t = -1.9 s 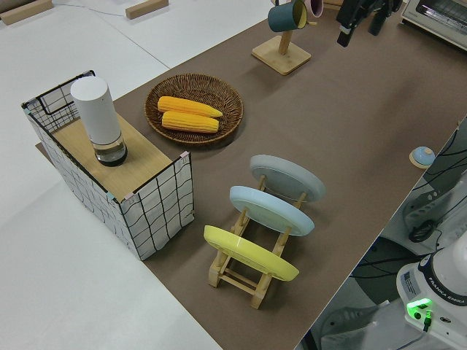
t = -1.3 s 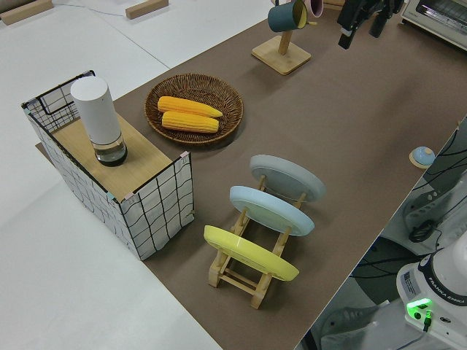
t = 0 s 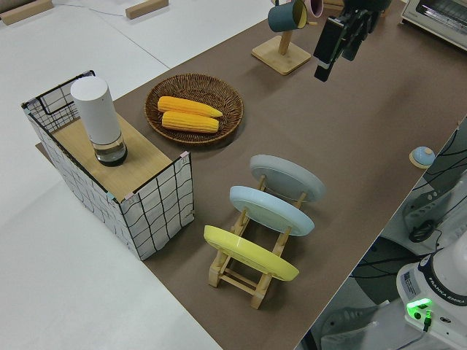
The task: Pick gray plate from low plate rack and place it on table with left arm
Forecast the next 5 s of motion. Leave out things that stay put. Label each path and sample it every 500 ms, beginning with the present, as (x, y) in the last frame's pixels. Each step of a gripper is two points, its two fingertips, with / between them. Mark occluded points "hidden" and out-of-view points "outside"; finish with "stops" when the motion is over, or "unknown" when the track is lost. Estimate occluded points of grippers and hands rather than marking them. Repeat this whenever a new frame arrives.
gray plate: (287, 179) (287, 179) (287, 179) (287, 179) (287, 179) (287, 179) (288, 179) (292, 173) (296, 167) (304, 157) (318, 141)
black robot gripper: (321, 79)/(348, 58) (305, 109)/(331, 87) (289, 140)/(314, 116) (281, 159)/(304, 135) (279, 172)/(299, 148) (278, 181)/(294, 160) (282, 178)/(288, 168) (286, 171)/(291, 161) (289, 164)/(295, 155) (298, 152)/(303, 143) (313, 135)/(318, 127)

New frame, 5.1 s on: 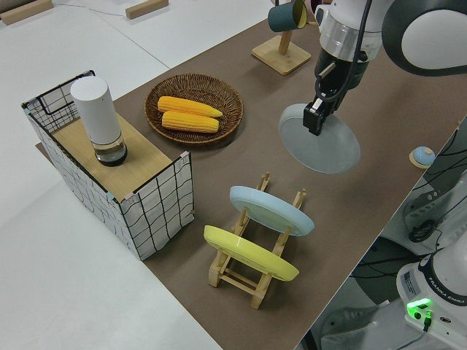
gray plate: (320, 139) (352, 114) (363, 112) (369, 115) hidden hidden hidden hidden (341, 164) stops
black robot gripper: (314, 133)/(320, 125) (342, 113)/(347, 105) (350, 113)/(354, 105) (352, 118)/(356, 111) (342, 135)/(346, 128) (330, 153)/(334, 146) (323, 163)/(327, 156) (317, 171)/(325, 159) (311, 171)/(329, 148) (302, 161)/(325, 138) (295, 144)/(321, 121)

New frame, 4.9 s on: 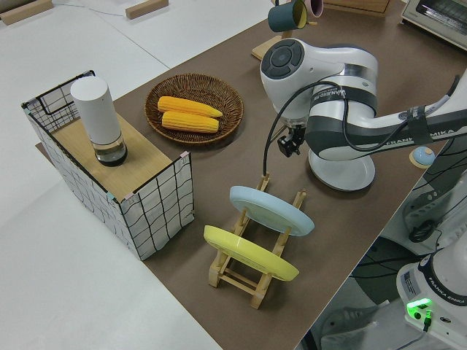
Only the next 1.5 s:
black robot gripper: (296, 153)/(321, 131) (293, 118)/(322, 94) (292, 85)/(324, 61) (303, 72)/(337, 51)

